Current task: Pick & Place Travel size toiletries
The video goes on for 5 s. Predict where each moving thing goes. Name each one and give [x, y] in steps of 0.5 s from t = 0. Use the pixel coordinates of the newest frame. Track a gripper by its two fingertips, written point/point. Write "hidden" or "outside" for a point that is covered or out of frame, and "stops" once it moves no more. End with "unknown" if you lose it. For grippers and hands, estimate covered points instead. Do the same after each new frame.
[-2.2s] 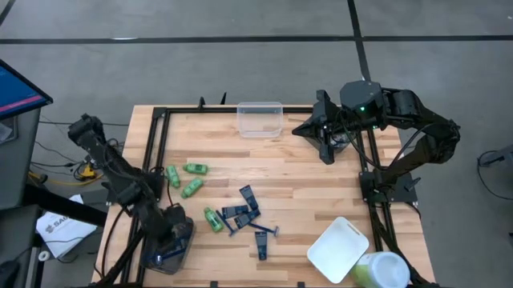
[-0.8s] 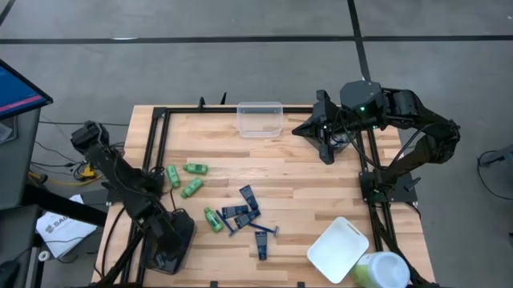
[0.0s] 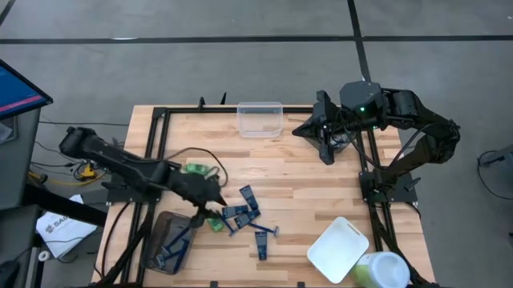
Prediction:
blue razor: [226, 223] [226, 223] [226, 223] [226, 223] [228, 221] [233, 200] [211, 201] [185, 226] [174, 246] stops
robot's left gripper: [227, 207]/[223, 219] [236, 218]/[229, 231] [234, 223]/[227, 235] [233, 223]/[229, 231] [231, 225]/[231, 227] [240, 199]/[240, 201] [215, 202]/[215, 204] [186, 233]/[186, 234] [172, 245]/[173, 246] [174, 241]/[175, 244] [172, 241]/[176, 248]
robot's right gripper: [292, 133]/[292, 133] [294, 134]/[294, 134] [294, 135]/[294, 135] [296, 136]/[296, 136] [296, 136]/[296, 136] [294, 135]/[294, 135] [294, 135]/[294, 135] [294, 135]/[294, 135] [294, 135]/[294, 135] [293, 135]/[293, 134] [283, 149]/[283, 138]

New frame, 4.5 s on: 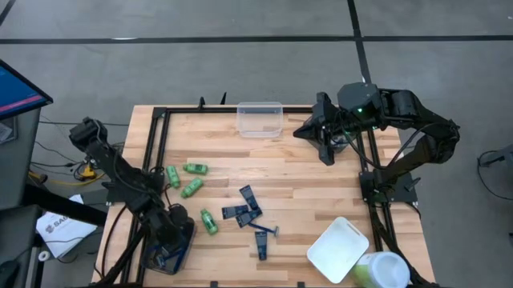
blue razor: [265, 229] [265, 229] [265, 229] [265, 229] [265, 229] [265, 229] [265, 229] [265, 226] [266, 219] [256, 205] [226, 207]
robot's left gripper: [174, 241]/[175, 244] [172, 241]/[176, 248] [201, 213]/[201, 219] [232, 193]/[232, 202] [260, 205]/[258, 215] [261, 220]/[258, 227] [258, 224]/[255, 231] [256, 224]/[256, 226] [257, 220]/[256, 220] [250, 202]/[250, 204] [215, 202]/[215, 203]
robot's right gripper: [293, 135]/[293, 134] [283, 149]/[283, 138] [295, 168]/[297, 159] [296, 178]/[296, 172] [302, 189]/[302, 182] [297, 190]/[298, 183] [291, 190]/[292, 184] [290, 191]/[292, 184] [288, 190]/[289, 184] [291, 173]/[290, 169] [353, 127]/[353, 126]

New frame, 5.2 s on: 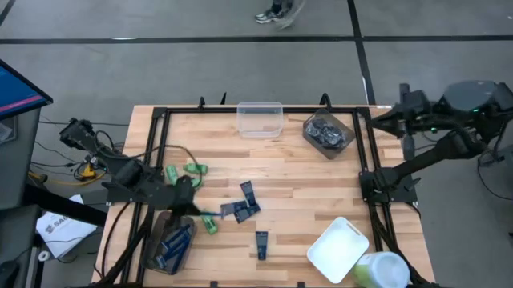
blue razor: [210, 214] [184, 235] [176, 241] stops
robot's left gripper: [199, 213]/[199, 214] [172, 239]/[172, 240] [157, 247]/[157, 248] [156, 245]/[155, 250] [158, 242]/[158, 253] [180, 216]/[180, 225] [185, 209]/[185, 218] stops
robot's right gripper: [365, 123]/[365, 123] [375, 122]/[375, 122] [372, 123]/[372, 123] [372, 122]/[372, 122] [346, 126]/[348, 120] [289, 171]/[295, 159] [265, 217]/[272, 207] [259, 241]/[269, 231] [257, 258]/[268, 250] [262, 258]/[266, 255] [271, 243]/[273, 240]

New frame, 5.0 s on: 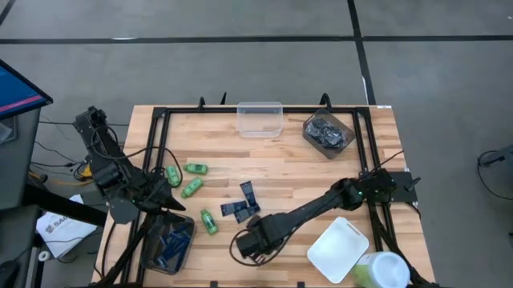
robot's left gripper: [185, 210]/[184, 220] [185, 210]/[184, 220] [187, 205]/[186, 216] [184, 177]/[183, 186] [177, 165]/[175, 172] [182, 166]/[182, 175] [183, 163]/[183, 174] [189, 149]/[192, 156] [201, 149]/[205, 154] [200, 148]/[204, 152] [166, 128]/[166, 128]
robot's right gripper: [271, 243]/[273, 240] [289, 238]/[291, 235] [339, 240]/[339, 235] [349, 236]/[348, 232] [346, 232]/[344, 228] [342, 241]/[338, 236] [338, 241]/[330, 231] [337, 175]/[337, 171] [376, 135]/[376, 135] [386, 130]/[386, 130] [379, 128]/[379, 128]

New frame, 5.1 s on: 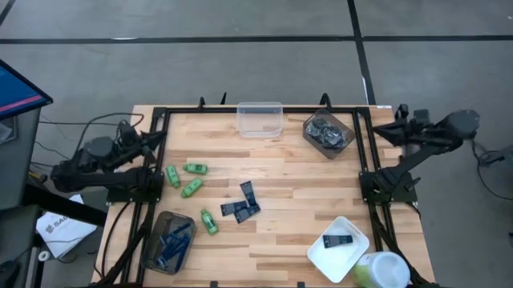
dark blue tube: [248, 193] [248, 193] [248, 193] [248, 193] [248, 193] [248, 193] [249, 194] [253, 193] [256, 192] [261, 194] [305, 242]
robot's left gripper: [167, 131]/[167, 131] [175, 133]/[175, 133] [186, 138]/[186, 138] [188, 142]/[188, 142] [196, 152]/[196, 152] stops
robot's right gripper: [372, 129]/[372, 129] [324, 137]/[324, 137] [257, 169]/[263, 160] [245, 189]/[253, 179] [246, 196]/[255, 186] [246, 198]/[254, 189] [249, 201]/[257, 192] [255, 201]/[259, 194] [260, 197]/[263, 191] [283, 204]/[286, 197] [307, 243]/[311, 236]

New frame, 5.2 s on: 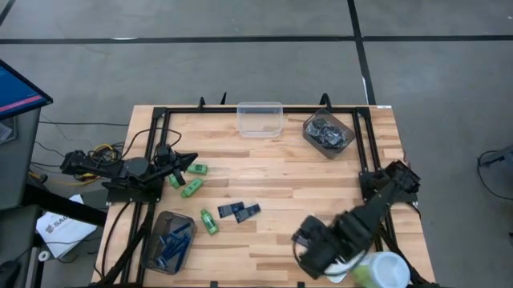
dark blue tube: [305, 242] hidden hidden hidden [325, 255] stops
robot's right gripper: [317, 255]/[321, 249] [341, 261]/[348, 256] [338, 262]/[343, 257] [330, 260]/[339, 247] [277, 220]/[275, 205] [256, 218]/[251, 205] [262, 210]/[258, 197] [267, 206]/[263, 193] [261, 216]/[256, 203] stops

